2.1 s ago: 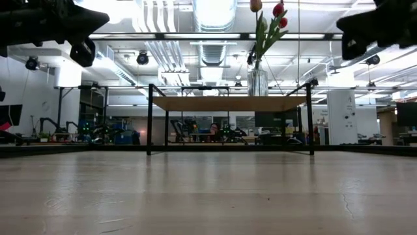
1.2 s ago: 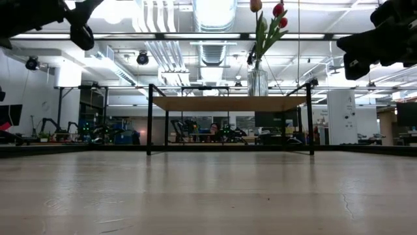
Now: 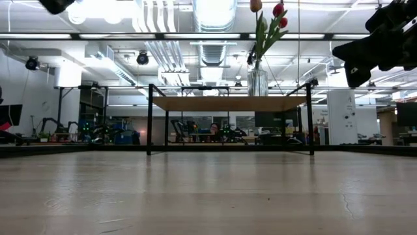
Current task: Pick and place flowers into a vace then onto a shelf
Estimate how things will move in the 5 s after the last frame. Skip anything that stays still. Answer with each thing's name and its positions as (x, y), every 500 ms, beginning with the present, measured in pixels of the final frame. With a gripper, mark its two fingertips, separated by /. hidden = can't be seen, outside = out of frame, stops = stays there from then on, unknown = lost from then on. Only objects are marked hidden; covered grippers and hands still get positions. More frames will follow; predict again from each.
robot's left gripper: outside (26, 29)/(10, 2) outside outside outside outside/(17, 60) (53, 60)/(76, 30) outside/(9, 51) outside outside outside
robot's right gripper: (334, 52)/(334, 52) (334, 52)/(334, 52) (334, 52)/(334, 52) (334, 52)/(334, 52) (334, 52)/(334, 52) (334, 54)/(333, 54) (332, 62)/(332, 62) stops

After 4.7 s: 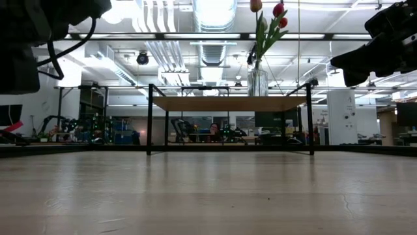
clear glass vase with dark tulips: hidden hidden hidden hidden hidden hidden hidden hidden hidden (159, 24) (184, 29)
robot's right gripper: (332, 62)/(332, 62) (332, 62)/(332, 62) (332, 62)/(332, 62) (333, 66)/(333, 66) (333, 65)/(332, 65) (333, 65)/(332, 65) (332, 64)/(332, 65) (332, 59)/(331, 60) (331, 53)/(330, 53) (335, 40)/(327, 46) (322, 22)/(306, 37)

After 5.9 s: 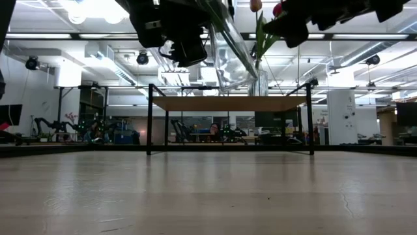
clear glass vase with dark tulips: (229, 38) (233, 37) (239, 36) (242, 34) (243, 33) (248, 31) (273, 11) (269, 3) (237, 10) (207, 26) (196, 40)
robot's left gripper: (207, 13)/(225, 9) (211, 14)/(227, 9) (221, 12)/(235, 7) (221, 10)/(235, 5) (219, 14)/(239, 4) (213, 32)/(229, 19) (212, 35)/(214, 9) (199, 18)/(198, 2) (152, 4)/(151, 3) (132, 4)/(132, 4) (132, 4)/(132, 4)
robot's right gripper: (283, 10)/(266, 29) (253, 17)/(242, 33) (233, 30)/(228, 40) (228, 34)/(225, 43) (227, 35)/(225, 44) (232, 26)/(226, 38) outside/(244, 0) outside outside/(229, 5) (194, 29)/(204, 37) (183, 51)/(194, 56)

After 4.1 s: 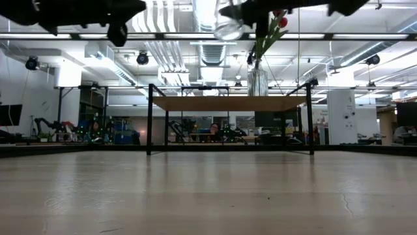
clear glass vase with dark tulips: (229, 12) (202, 29) (194, 42) (197, 52) (202, 58) (203, 59) (201, 58) stops
robot's left gripper: (144, 3)/(144, 2) (131, 4)/(131, 4) (132, 4)/(132, 4) (132, 4)/(132, 4) (132, 4)/(132, 4) (131, 4)/(131, 4) (130, 1)/(130, 1) (130, 1)/(130, 1) (129, 0)/(129, 0) outside (125, 31)/(125, 31)
robot's right gripper: outside/(221, 9) (190, 36)/(201, 43) (183, 53)/(194, 58) (190, 62)/(202, 65) (195, 70)/(207, 74) (195, 75)/(208, 79) (188, 73)/(206, 77) (188, 47)/(210, 50) (200, 27)/(222, 34) (241, 1)/(239, 14) (297, 26)/(297, 26)

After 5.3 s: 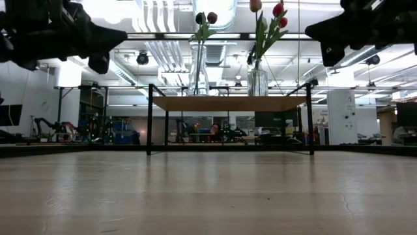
robot's left gripper: (127, 35)/(127, 35) (125, 39)/(125, 39) (117, 43)/(117, 43) (104, 40)/(104, 40) (101, 38)/(101, 38) (101, 38)/(101, 38) (102, 45)/(102, 45) (102, 46)/(102, 46) (104, 51)/(104, 51) (106, 59)/(106, 59) (107, 66)/(107, 66)
robot's right gripper: (305, 30)/(305, 30) (304, 39)/(304, 39) (304, 43)/(304, 44) (317, 37)/(317, 37) (321, 49)/(321, 49) (325, 50)/(325, 50) (325, 54)/(325, 54) stops

